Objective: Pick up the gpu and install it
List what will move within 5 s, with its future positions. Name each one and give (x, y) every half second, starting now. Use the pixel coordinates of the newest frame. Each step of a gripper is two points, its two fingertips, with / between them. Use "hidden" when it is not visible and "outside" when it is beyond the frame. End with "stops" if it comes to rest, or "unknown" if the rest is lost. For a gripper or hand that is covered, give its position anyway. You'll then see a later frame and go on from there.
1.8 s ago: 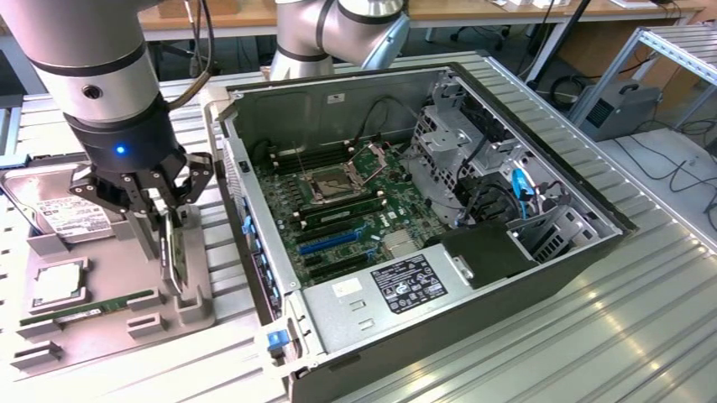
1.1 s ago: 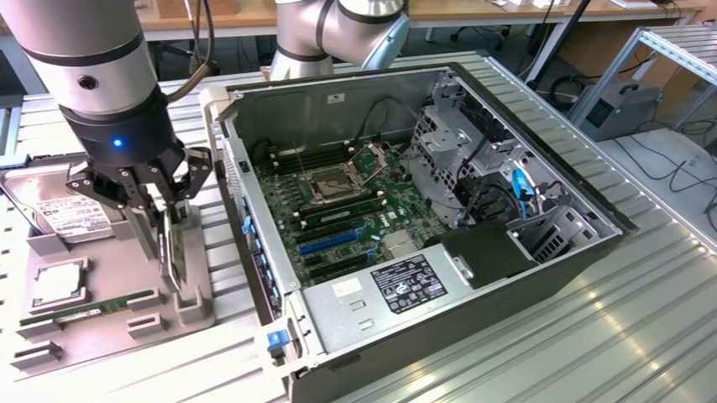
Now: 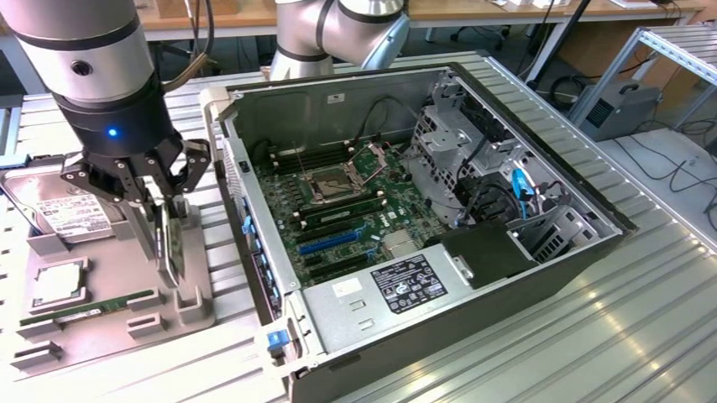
green graphics card: (170, 244) (170, 242) (169, 240) (168, 238) (167, 237) (166, 234) (165, 232) (164, 230) (164, 228) stops
gripper: (173, 212)/(157, 214) (172, 210)/(156, 212) (172, 207)/(155, 210) (171, 205)/(154, 208) (170, 203)/(153, 206) (169, 201)/(152, 204) (169, 200)/(152, 202) (168, 198)/(151, 200) (167, 195)/(150, 198) stops

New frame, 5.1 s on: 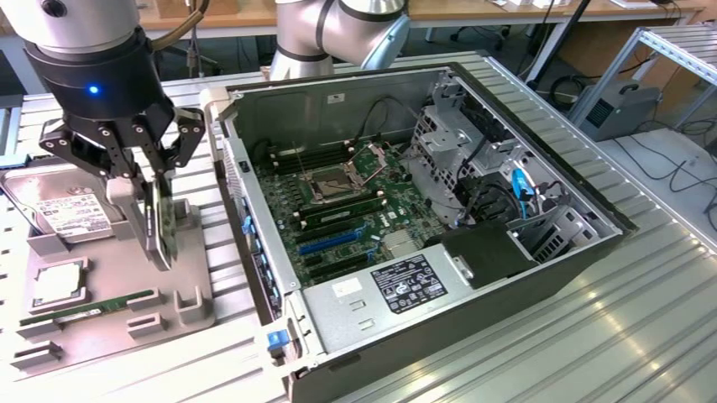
green graphics card: (162, 224) (161, 222) (160, 220) (159, 217) (158, 215) (157, 212) (157, 210) (156, 208) (155, 205) stops
gripper: (165, 190)/(148, 193) (165, 188)/(147, 190) (164, 186)/(146, 188) (163, 183)/(145, 186) (162, 181)/(144, 183) (161, 178)/(143, 181) (160, 176)/(142, 178) (159, 173)/(141, 175) (158, 170)/(139, 173) stops

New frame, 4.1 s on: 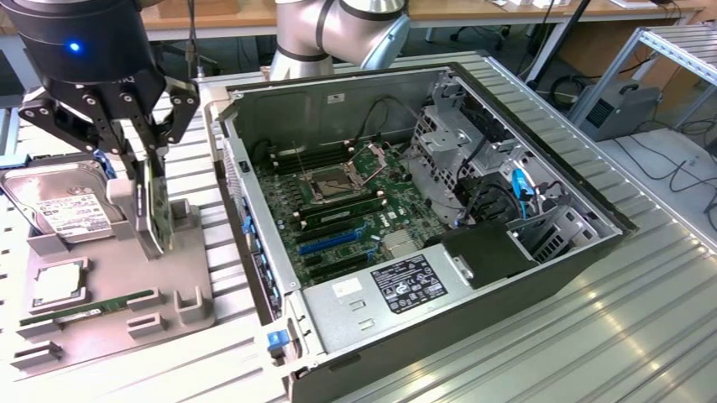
green graphics card: (155, 205) (153, 202) (152, 200) (151, 197) (150, 195) (148, 192) (147, 189) (146, 186) (144, 183) stops
gripper: (158, 170)/(139, 172) (157, 167)/(138, 170) (156, 165)/(137, 168) (155, 162)/(136, 164) (154, 160)/(135, 162) (153, 157)/(134, 159) (153, 154)/(133, 157) (151, 151)/(131, 153) (150, 147)/(130, 149) (149, 144)/(129, 146) (148, 141)/(127, 143)

